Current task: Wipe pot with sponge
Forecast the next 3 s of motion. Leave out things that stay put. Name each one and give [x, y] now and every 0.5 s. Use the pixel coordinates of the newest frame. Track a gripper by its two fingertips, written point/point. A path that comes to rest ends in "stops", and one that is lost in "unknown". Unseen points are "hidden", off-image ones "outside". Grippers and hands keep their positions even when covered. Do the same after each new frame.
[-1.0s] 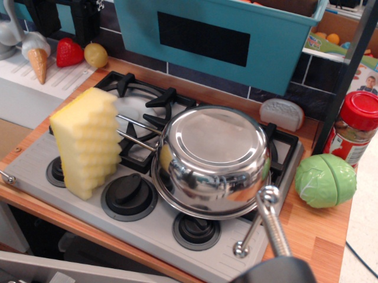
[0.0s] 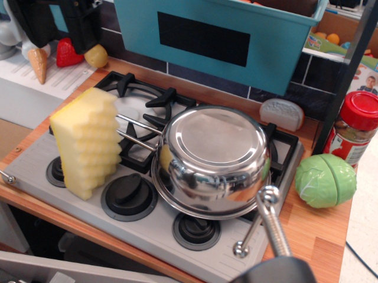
yellow sponge: [87, 141] [87, 141] [87, 141] [94, 140] [126, 108] [171, 96] [195, 108]
black gripper: [41, 46]/[80, 54] [54, 82]/[93, 95] [57, 118]/[96, 140] [67, 120]/[92, 133] [100, 81]/[122, 93] [150, 69]/[172, 79] [194, 96]/[215, 104]

